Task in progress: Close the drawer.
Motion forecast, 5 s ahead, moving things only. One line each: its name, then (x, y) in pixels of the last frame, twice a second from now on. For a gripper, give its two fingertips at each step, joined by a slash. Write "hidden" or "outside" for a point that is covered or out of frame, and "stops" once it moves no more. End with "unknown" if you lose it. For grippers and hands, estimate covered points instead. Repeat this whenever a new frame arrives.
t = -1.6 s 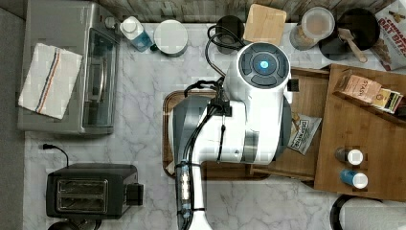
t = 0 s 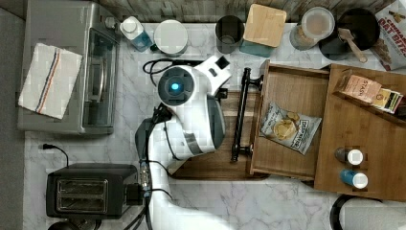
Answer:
wooden drawer with black handle: (290, 122) (290, 122) (293, 122) (301, 123) (315, 125) (340, 127) (352, 129) stops
gray bag of chips: (290, 128) (290, 128) (292, 129) (298, 129) (312, 132) hidden hidden hidden hidden hidden hidden
gripper: (214, 94)/(209, 94) (203, 110)/(198, 110) (229, 122)/(224, 122) (244, 122)/(239, 121) (261, 122)/(256, 123) (291, 122)/(287, 122) (301, 122)/(296, 121) stops

